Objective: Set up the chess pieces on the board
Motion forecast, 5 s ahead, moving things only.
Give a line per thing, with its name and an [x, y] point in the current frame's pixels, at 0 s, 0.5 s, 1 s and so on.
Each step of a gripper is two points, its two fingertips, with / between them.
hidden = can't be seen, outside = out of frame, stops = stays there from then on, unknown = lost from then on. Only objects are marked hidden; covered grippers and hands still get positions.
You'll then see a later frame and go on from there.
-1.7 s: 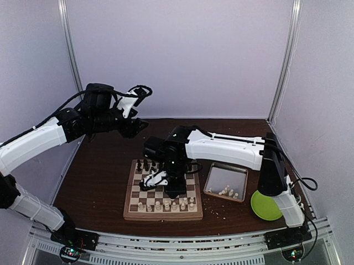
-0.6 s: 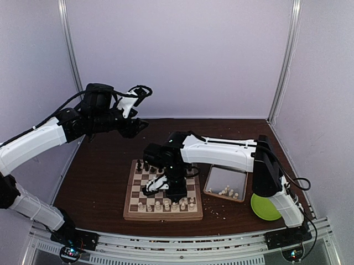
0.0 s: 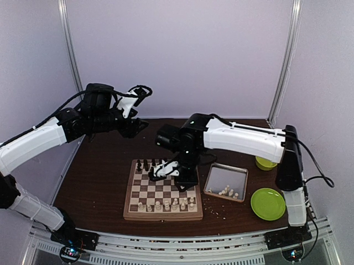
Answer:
robot's right gripper: [182, 191]/[182, 185] [218, 183]/[220, 178] [210, 195]/[215, 179] [209, 192]/[215, 174] [214, 165]/[223, 152] [211, 187]/[215, 179] [210, 192]/[212, 187] [212, 190]/[213, 186] [214, 187]/[216, 183] [206, 182]/[209, 177] [204, 186]/[208, 181]

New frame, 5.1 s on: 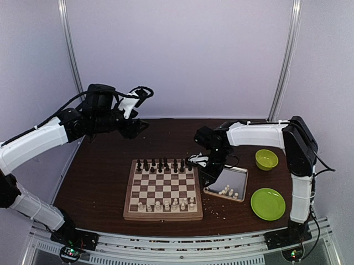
white pawn: [206, 189] [207, 188] [206, 188] [206, 188] [210, 186] [214, 170] [211, 158] [211, 155] hidden hidden [207, 157]
robot's left gripper: [137, 115]/[148, 125] [137, 115]/[148, 126] [137, 115]/[148, 126] [137, 115]/[148, 126] [138, 115]/[149, 126] [154, 128]/[165, 132] [198, 148]/[205, 145] [205, 148]/[210, 145] [207, 153]/[211, 150] [211, 154]/[213, 152] [213, 153]/[214, 153]
robot's right gripper: [204, 186]/[208, 181] [207, 189]/[211, 184] [206, 191]/[210, 185] [207, 189]/[209, 184] [210, 188]/[212, 184] [216, 170]/[217, 165] [211, 162]/[212, 155] [211, 160]/[212, 153] [211, 155]/[212, 148] [210, 157]/[211, 150] [210, 159]/[211, 149]

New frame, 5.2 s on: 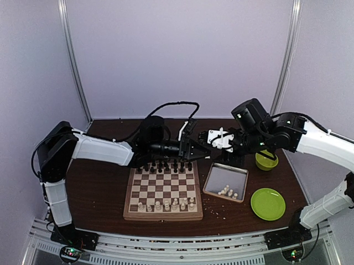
white pawn: [207, 157] hidden hidden hidden [142, 188] [142, 188] [142, 188] [146, 189] [158, 191] [166, 199] [166, 201]
robot's left gripper: [209, 154]/[209, 153] [169, 155]/[171, 157] [146, 178]/[147, 179] [142, 182]/[146, 186] [140, 163]/[148, 169] [141, 177]/[148, 183] [142, 184]/[147, 187] [142, 187]/[144, 189] [164, 189]/[165, 190] [167, 196]/[168, 197] [166, 197]/[169, 200]
robot's right gripper: [213, 161]/[215, 147] [222, 177]/[224, 162] [218, 181]/[220, 167] [215, 182]/[216, 168] [216, 185]/[217, 172] [223, 175]/[226, 163] stops

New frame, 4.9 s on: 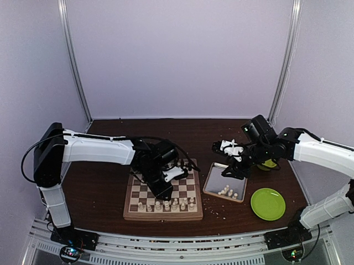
white pawn: [227, 188] [227, 188] [227, 188] [227, 188] [227, 188] [226, 187] [222, 182] [199, 178] [169, 183] [159, 197] [159, 200]
robot's left gripper: [166, 197]/[169, 200] [168, 174]/[172, 180] [161, 123]/[167, 130] [160, 127]/[166, 134] [160, 127]/[166, 134] [161, 127]/[167, 134] [161, 126]/[167, 133] [158, 123]/[164, 130] [136, 102]/[146, 109] stops
robot's right gripper: [222, 175]/[226, 163] [229, 171]/[232, 160] [233, 184]/[235, 178] [229, 186]/[230, 182] [228, 188]/[229, 184] [226, 186]/[226, 184] [224, 180]/[224, 179] [207, 170]/[207, 168] [165, 178]/[165, 176] [161, 197]/[160, 195] [159, 198]/[159, 196]

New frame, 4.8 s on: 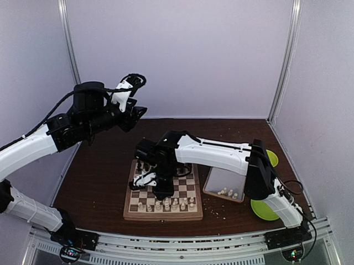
white pawn: [224, 192] [224, 192] [224, 192] [224, 192] [224, 192] [224, 192] [223, 191] [221, 186] [215, 172] [214, 165] hidden
robot's left gripper: [136, 102]/[145, 109] [136, 102]/[146, 110] [137, 103]/[146, 110] [139, 105]/[148, 112] [148, 116]/[157, 123] [149, 115]/[158, 123] [150, 118]/[158, 125] [151, 118]/[159, 126] [153, 125]/[160, 132] [193, 167]/[199, 176] [208, 161]/[217, 171]
robot's right gripper: [160, 199]/[160, 197] [158, 199]/[158, 197] [160, 200]/[160, 193] [201, 179]/[201, 173] [229, 189]/[231, 183] [225, 190]/[226, 185] [224, 189]/[225, 187] [224, 182]/[225, 180] [218, 168]/[218, 166] [215, 162]/[216, 161] [216, 162]/[216, 161]

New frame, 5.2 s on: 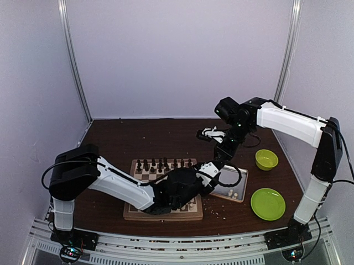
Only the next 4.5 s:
robot's left gripper: [210, 163]/[219, 172] [207, 159]/[216, 167] [209, 163]/[213, 167] [205, 166]/[207, 168] [167, 174]/[168, 177] [139, 194]/[140, 196] [142, 196]/[143, 199] [146, 198]/[148, 201] [149, 199]/[151, 202] [149, 198]/[152, 204]

